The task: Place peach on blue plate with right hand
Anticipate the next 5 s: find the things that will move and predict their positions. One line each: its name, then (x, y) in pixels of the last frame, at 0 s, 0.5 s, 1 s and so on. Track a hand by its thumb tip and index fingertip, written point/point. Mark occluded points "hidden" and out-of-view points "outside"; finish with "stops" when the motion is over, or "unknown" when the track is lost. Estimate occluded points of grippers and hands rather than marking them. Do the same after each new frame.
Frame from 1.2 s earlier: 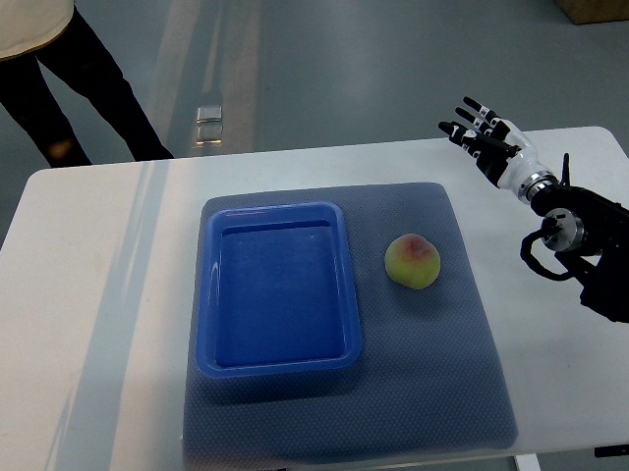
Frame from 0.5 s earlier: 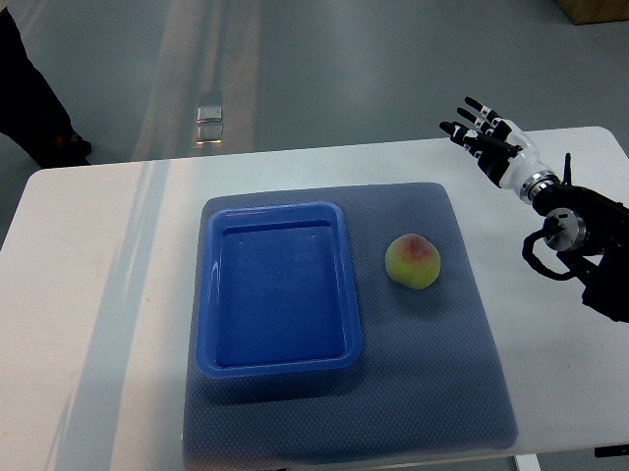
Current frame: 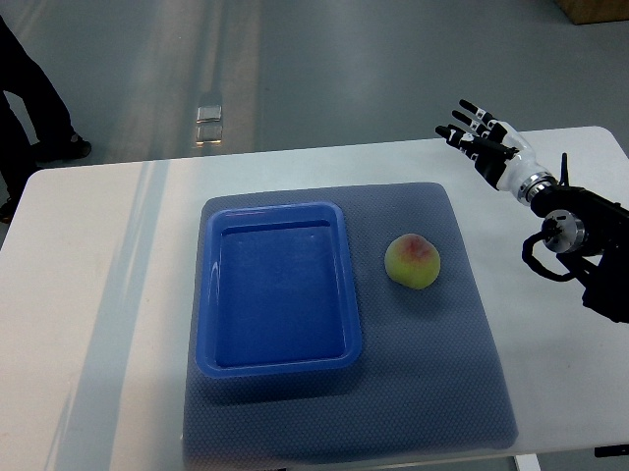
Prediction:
yellow-red peach: (413, 261) (413, 261) (413, 261) (413, 261) (413, 261) (415, 261) (418, 261) (412, 246) (333, 240) (283, 246) (282, 256)
right robot hand: (437, 130)/(461, 102) (430, 131)/(453, 101) (415, 150)/(432, 109) (390, 178)/(377, 117) (396, 241)/(344, 187) (414, 266)/(356, 223) (433, 278)/(378, 246) (432, 269)/(380, 239) (351, 263)/(301, 231) (302, 270)/(252, 237) (319, 232)/(280, 184)

